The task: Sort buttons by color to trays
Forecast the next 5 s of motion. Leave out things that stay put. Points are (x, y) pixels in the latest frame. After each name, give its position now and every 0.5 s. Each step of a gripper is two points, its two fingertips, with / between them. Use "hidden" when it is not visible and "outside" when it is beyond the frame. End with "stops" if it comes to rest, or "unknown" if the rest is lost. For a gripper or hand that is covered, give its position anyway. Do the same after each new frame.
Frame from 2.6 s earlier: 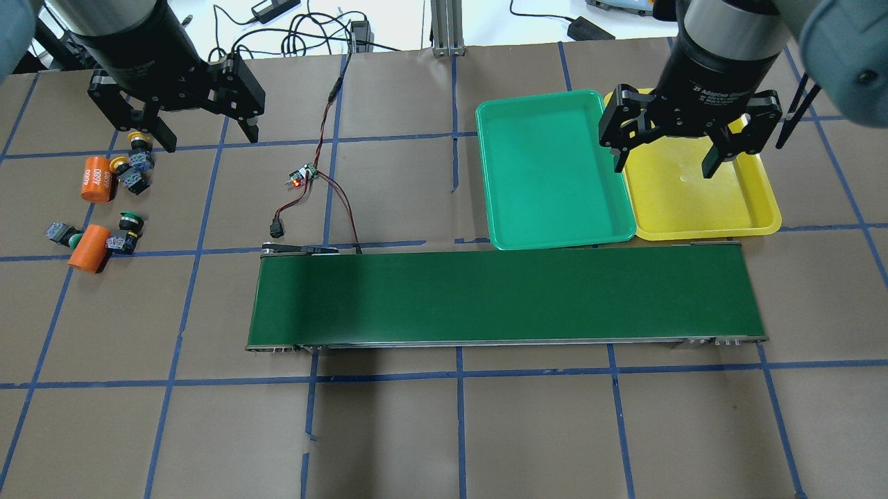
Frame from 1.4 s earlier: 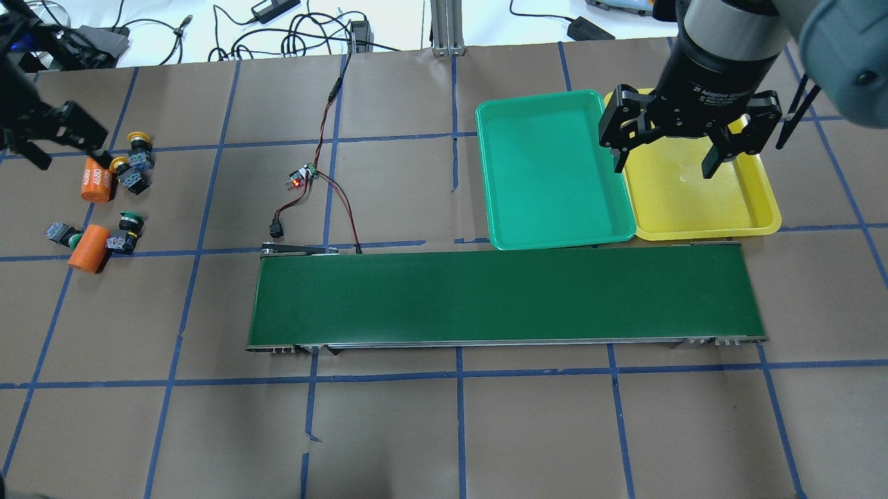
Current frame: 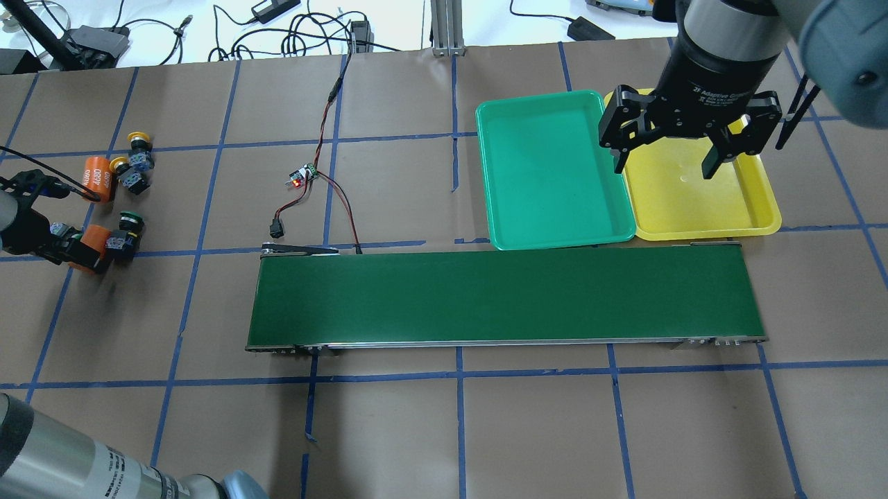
plain orange cylinder: (90, 248) (91, 246) (87, 230) (146, 218) (245, 257) (285, 285) (309, 302) (317, 302) (325, 302) (336, 300) (343, 297)
robot's left gripper: (63, 261)/(102, 269) (81, 268)/(101, 273) (69, 253)/(90, 258) (134, 233)/(154, 243) (225, 275)/(240, 293) (263, 297)/(274, 319) (274, 294)/(292, 328) (212, 241)/(245, 274) (129, 199)/(176, 207) (102, 213)/(147, 214) (105, 230)/(145, 232)

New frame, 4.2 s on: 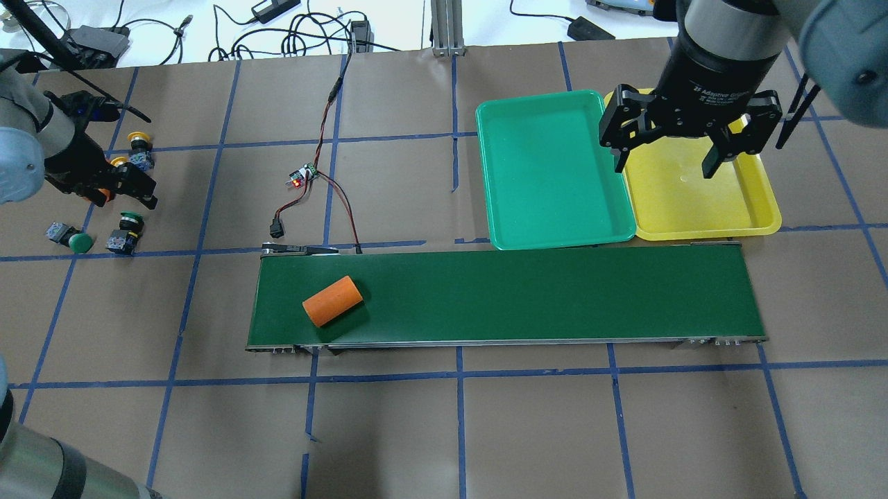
plain orange cylinder: (333, 301) (340, 298) (348, 296) (360, 295) (369, 294) (380, 294) (392, 294) (402, 294) (413, 294) (421, 294) (431, 294)
green push button: (126, 233) (126, 233) (132, 232) (149, 231) (162, 230) (242, 256) (311, 280) (317, 284) (328, 284) (336, 284) (346, 284)
robot's left gripper: (107, 205)/(153, 207) (99, 221)/(143, 222) (109, 236)/(146, 239) (120, 238)/(139, 240) (174, 237)/(197, 232) (264, 270)/(285, 256) (304, 292)/(323, 274) (231, 266)/(277, 233) (92, 238)/(143, 219) (41, 218)/(91, 207) (33, 229)/(80, 222)

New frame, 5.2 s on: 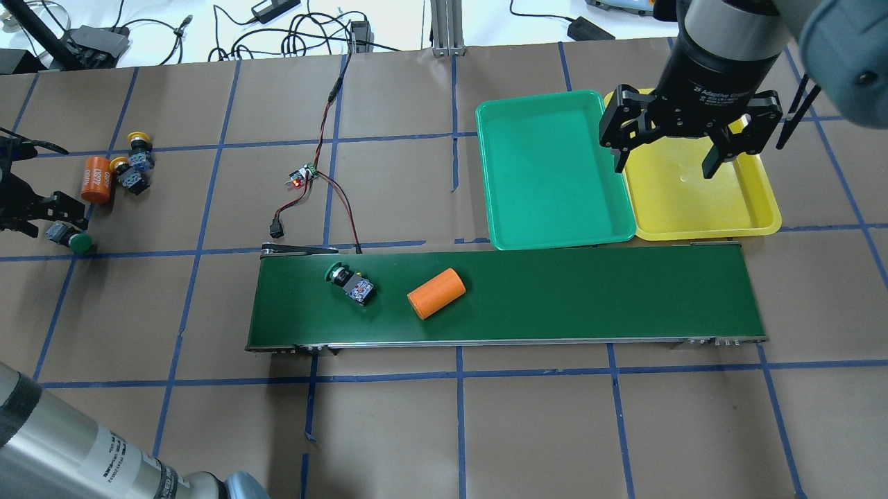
plain orange cylinder: (436, 294) (446, 294) (456, 292) (466, 292) (475, 292) (483, 291) (491, 288) (500, 286) (509, 286) (517, 285) (526, 284)
green push button: (351, 284) (361, 284) (370, 284) (380, 283) (389, 283) (399, 283) (408, 283) (419, 283) (427, 282) (435, 281) (443, 281)
green push button: (68, 237) (68, 242) (75, 255) (80, 252) (167, 249) (253, 248) (309, 270) (320, 276) (329, 276) (338, 276) (346, 276)
robot's left gripper: (38, 233)/(84, 226) (49, 244)/(88, 238) (57, 252)/(83, 247) (61, 251)/(89, 244) (125, 243)/(154, 230) (230, 256)/(258, 239) (287, 282)/(316, 267) (246, 259)/(294, 236) (107, 214)/(160, 202) (29, 189)/(79, 186) (44, 188)/(89, 186)
robot's right gripper: (621, 166)/(701, 172) (621, 166)/(701, 172) (621, 166)/(701, 172) (621, 166)/(701, 172) (621, 166)/(701, 172) (621, 166)/(701, 172) (621, 166)/(701, 172) (621, 166)/(701, 172) (621, 166)/(701, 172) (622, 166)/(702, 172) (613, 179)/(690, 187)

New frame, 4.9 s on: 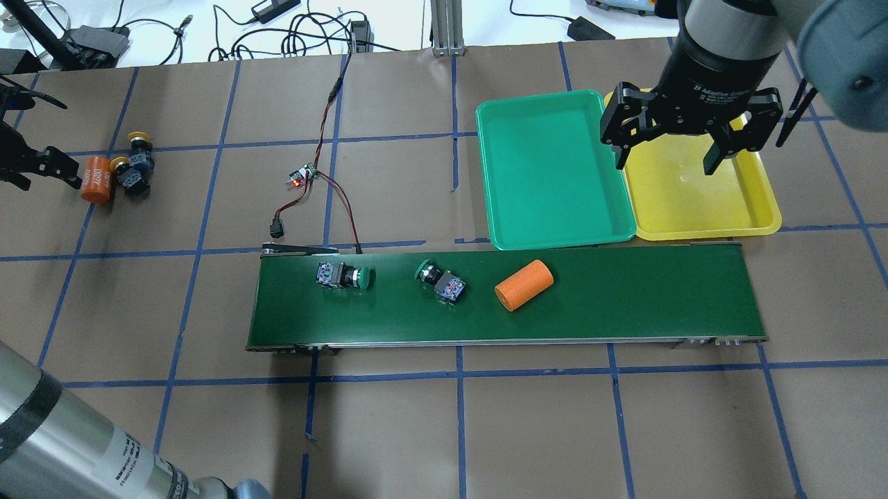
plain orange cylinder: (524, 284) (537, 284) (549, 284) (560, 284) (571, 284) (580, 283) (590, 283) (600, 283) (610, 284) (621, 283) (631, 283)
green push button: (441, 281) (455, 281) (466, 281) (477, 281) (487, 281) (495, 280) (508, 280) (518, 280) (527, 280) (536, 280) (547, 280)
green push button: (344, 276) (357, 276) (367, 276) (379, 276) (389, 276) (397, 276) (409, 276) (419, 275) (428, 275) (438, 274) (447, 274)
orange cylinder with white lettering: (97, 179) (97, 179) (91, 181) (98, 191) (193, 234) (260, 262) (298, 280) (311, 284) (315, 281) (324, 280) (334, 280)
robot's left gripper: (40, 188)/(86, 186) (61, 190)/(104, 186) (74, 192)/(100, 190) (87, 204)/(112, 201) (185, 243)/(213, 236) (274, 281)/(302, 269) (299, 299)/(322, 281) (255, 277)/(294, 247) (135, 222)/(188, 199) (73, 178)/(124, 169) (90, 177)/(136, 171)
robot's right gripper: (616, 174)/(694, 181) (574, 212)/(645, 224) (519, 217)/(587, 223) (480, 236)/(546, 224) (493, 258)/(545, 221) (554, 275)/(585, 224) (614, 286)/(626, 230) (612, 294)/(623, 239) (611, 296)/(612, 241) (611, 308)/(607, 255) (607, 311)/(606, 259)

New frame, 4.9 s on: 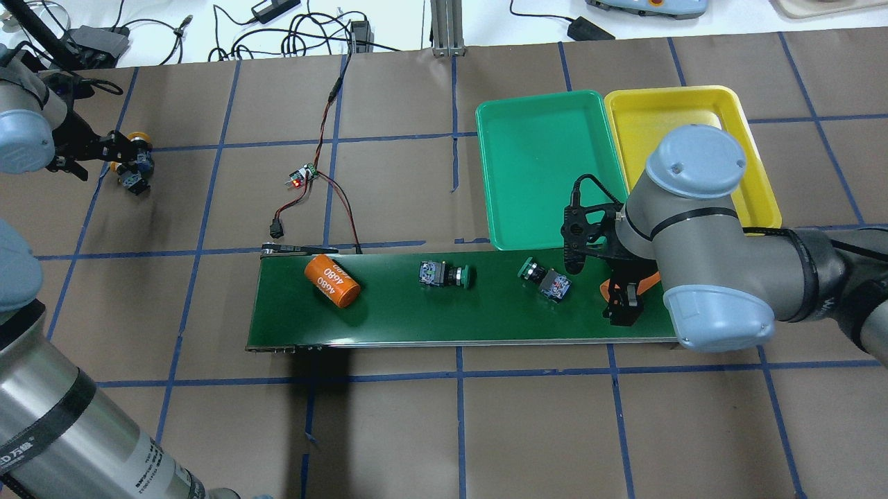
plain orange cylinder: (630, 283) (641, 283) (651, 283) (659, 282) (668, 280) (679, 277) (692, 275) (703, 274) (710, 270) hidden hidden
green push button: (545, 280) (555, 279) (564, 279) (574, 279) (579, 275) (577, 243) (572, 194) (569, 212) stops
green push button: (445, 274) (455, 274) (464, 274) (474, 274) (485, 274) (497, 273) (507, 273) (518, 273) (529, 273) (538, 272) (551, 272)
orange cylinder with white lettering: (333, 280) (341, 280) (350, 280) (361, 280) (370, 282) (376, 287) (380, 294) (392, 292) (403, 291) (412, 291) (424, 290)
yellow push button: (129, 175) (129, 175) (127, 176) (143, 187) (203, 228) (261, 262) (308, 283) (321, 284) (332, 284) (340, 284) (352, 284)
robot's left gripper: (88, 177)/(134, 170) (104, 180)/(148, 174) (118, 182)/(144, 179) (128, 187)/(153, 183) (198, 243)/(224, 230) (277, 285)/(298, 264) (277, 292)/(312, 258) (153, 235)/(205, 206) (87, 170)/(139, 158) (92, 151)/(137, 148) (107, 157)/(149, 156)
robot's right gripper: (608, 311)/(606, 259) (603, 308)/(603, 256) (597, 304)/(602, 254) (595, 306)/(600, 260) (595, 295)/(598, 271) (593, 254)/(595, 233) (591, 204)/(593, 183) (591, 216)/(594, 176) (602, 252)/(599, 209) (605, 293)/(600, 244) (603, 300)/(599, 249)

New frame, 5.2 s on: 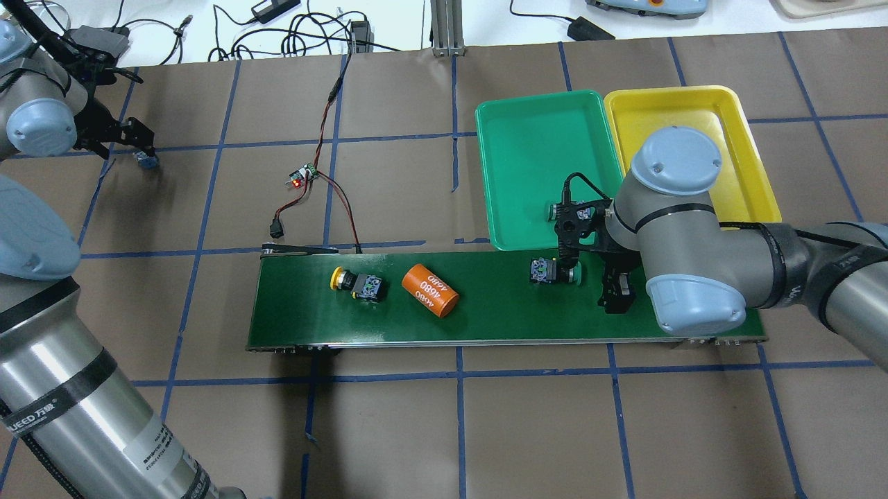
green push button: (556, 272) (568, 272) (577, 270) (588, 270) (591, 212) (583, 172) (600, 181) stops
orange cylinder with white lettering: (430, 290) (441, 290) (452, 290) (463, 290) (473, 290) (481, 290) (496, 290) (506, 290) (518, 290) (529, 290) (541, 290)
yellow push button: (358, 284) (369, 284) (380, 284) (391, 284) (401, 283) (408, 283) (423, 283) (433, 282) (445, 282) (456, 281) (467, 281)
yellow push button: (143, 151) (143, 151) (143, 151) (143, 151) (134, 152) (155, 161) (274, 235) (298, 257) (313, 277) (325, 281) (335, 281)
robot's left gripper: (109, 156)/(151, 154) (110, 154)/(152, 151) (115, 153)/(157, 149) (130, 160)/(167, 157) (131, 162)/(152, 160) (181, 189)/(205, 178) (270, 251)/(293, 235) (298, 288)/(319, 269) (264, 257)/(308, 224) (182, 161)/(249, 143) (186, 156)/(256, 147)
robot's right gripper: (603, 300)/(599, 250) (603, 300)/(598, 250) (601, 299)/(597, 250) (597, 284)/(595, 261) (594, 229)/(593, 211) (590, 158)/(589, 139) (592, 166)/(590, 128) (609, 195)/(606, 149) (642, 267)/(633, 218) (643, 310)/(639, 259) (641, 314)/(639, 262)

